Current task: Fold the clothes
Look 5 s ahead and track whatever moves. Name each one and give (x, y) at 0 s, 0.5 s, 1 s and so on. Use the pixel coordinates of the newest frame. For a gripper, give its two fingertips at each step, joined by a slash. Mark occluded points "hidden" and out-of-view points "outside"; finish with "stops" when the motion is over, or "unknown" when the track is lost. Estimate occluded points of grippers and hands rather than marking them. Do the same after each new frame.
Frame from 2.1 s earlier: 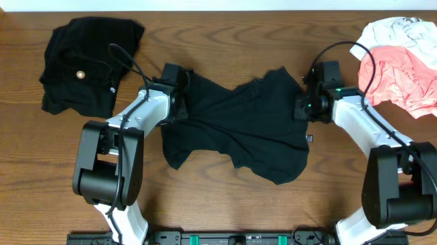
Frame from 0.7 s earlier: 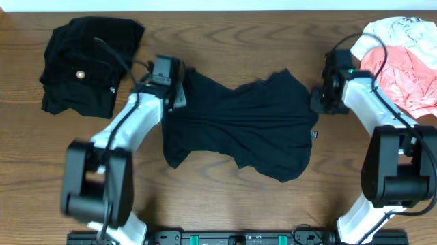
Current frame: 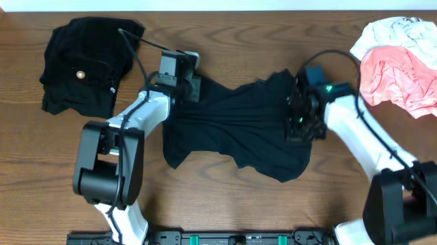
dark t-shirt: (242, 122) (242, 122) (242, 123) (232, 120) stops
robot's left gripper: (198, 82)/(199, 82) (204, 86)/(205, 86) (196, 84)/(196, 84) (173, 81)/(174, 81) (171, 81)/(172, 81) (153, 107)/(154, 107) (148, 139)/(155, 137) (159, 151)/(167, 149) (165, 149)/(166, 148) stops
robot's right gripper: (291, 140)/(291, 140) (289, 166)/(289, 166) (300, 178)/(300, 178) (311, 176)/(311, 176) (310, 121)/(310, 121) (315, 119)/(315, 119) (305, 137)/(311, 139) (302, 138)/(308, 140) (299, 141)/(310, 144) (293, 162)/(302, 165) (296, 163)/(307, 166)

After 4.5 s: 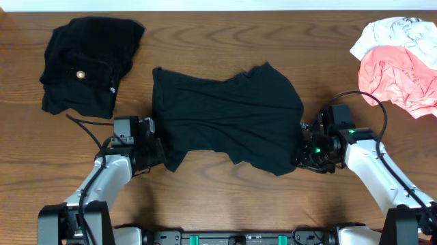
dark t-shirt: (229, 118) (229, 118) (229, 118) (229, 118) (230, 118) (232, 115) (238, 117) stops
robot's left gripper: (165, 149)/(166, 148) (165, 148)/(166, 148) (166, 148)/(166, 147) (166, 147)/(166, 147) (164, 147)/(164, 147) (158, 137)/(159, 137) (150, 137)/(154, 136) (165, 157)/(178, 154) (165, 165)/(180, 162) (171, 163)/(189, 159) (179, 159)/(196, 155)
robot's right gripper: (293, 162)/(302, 165) (296, 163)/(307, 166) (292, 163)/(303, 166) (290, 161)/(293, 162) (298, 153)/(298, 153) (306, 137)/(306, 137) (318, 132)/(318, 132) stops

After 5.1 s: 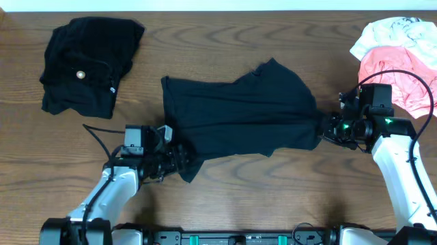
dark t-shirt: (238, 117) (239, 115) (243, 112) (246, 108) (248, 109) (250, 110) (250, 110) (250, 110) (249, 110) (247, 109) (242, 109)
robot's left gripper: (181, 160)/(194, 156) (186, 164)/(187, 163) (181, 122)/(181, 122) (174, 110)/(174, 110) (172, 109)/(172, 109) (172, 111)/(172, 110) (172, 111)/(172, 110) (172, 111)/(172, 110) (172, 111)/(172, 110) (172, 111)/(172, 111) (172, 123)/(173, 123)
robot's right gripper: (318, 129)/(318, 129) (318, 129)/(318, 129) (318, 130)/(318, 130) (320, 128)/(320, 128) (316, 116)/(328, 125) (307, 133)/(319, 134) (293, 163)/(306, 161) (289, 164)/(302, 162) (288, 158)/(301, 156) (296, 155)/(296, 155) (300, 130)/(300, 130)

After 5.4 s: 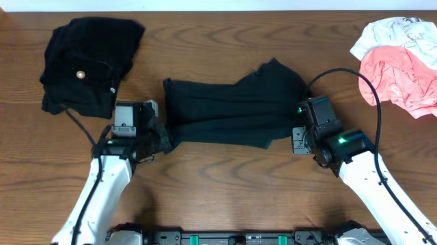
dark t-shirt: (239, 110) (236, 116) (236, 118) (237, 121) (238, 122) stops
robot's left gripper: (170, 132)/(171, 132) (162, 143)/(163, 143) (160, 131)/(160, 131) (164, 133)/(165, 133) (166, 131)/(166, 131) (166, 120)/(166, 120) (162, 121)/(172, 117) (145, 94)/(171, 90) (156, 87)/(180, 88) (163, 88)/(186, 89) (167, 94)/(183, 94)
robot's right gripper: (305, 136)/(305, 136) (303, 150)/(303, 150) (300, 143)/(300, 143) (294, 141)/(294, 141) (294, 142)/(294, 142) (297, 133)/(297, 133) (291, 132)/(303, 132) (290, 100)/(318, 101) (279, 81)/(307, 80) (280, 80)/(306, 80) (271, 81)/(293, 81)

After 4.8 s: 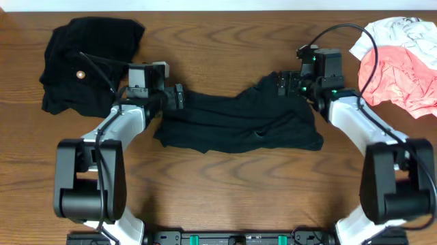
dark t-shirt: (240, 120) (240, 120) (240, 120) (240, 120) (240, 120) (241, 119) (242, 117) (244, 115) (246, 113) (246, 112) (244, 109)
robot's left gripper: (164, 92)/(185, 92) (168, 94)/(182, 94) (172, 94)/(178, 94) (173, 94)/(177, 94) (173, 94)/(177, 94) (174, 94)/(175, 94) (170, 92)/(170, 92) (164, 84)/(184, 85) (173, 86)/(191, 87) (182, 89)/(183, 89) (180, 79)/(180, 79)
robot's right gripper: (275, 77)/(299, 76) (267, 77)/(289, 76) (267, 74)/(282, 74) (266, 80)/(282, 80) (262, 82)/(275, 81) (270, 81)/(270, 81) (276, 69)/(276, 69) (274, 78)/(274, 78) (274, 78)/(274, 78) (274, 78)/(274, 78) (279, 77)/(279, 77)

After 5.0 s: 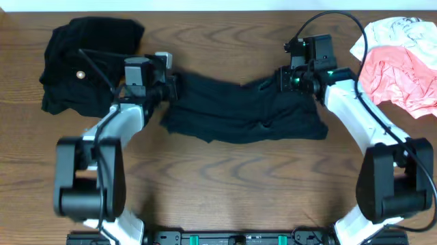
robot's left gripper: (180, 79)/(180, 79) (177, 93)/(177, 93) (175, 102)/(176, 102) (169, 99)/(179, 101) (184, 87)/(185, 87) (190, 106)/(191, 106) (187, 108)/(187, 108) stops
robot's right gripper: (279, 77)/(279, 77) (285, 86)/(285, 86) (287, 89)/(287, 89) (287, 87)/(287, 87) (287, 87)/(287, 87) (287, 87)/(287, 87) (289, 85)/(289, 85) (283, 88)/(283, 88) (286, 102)/(286, 102) (285, 104)/(308, 100) (289, 94)/(298, 93)

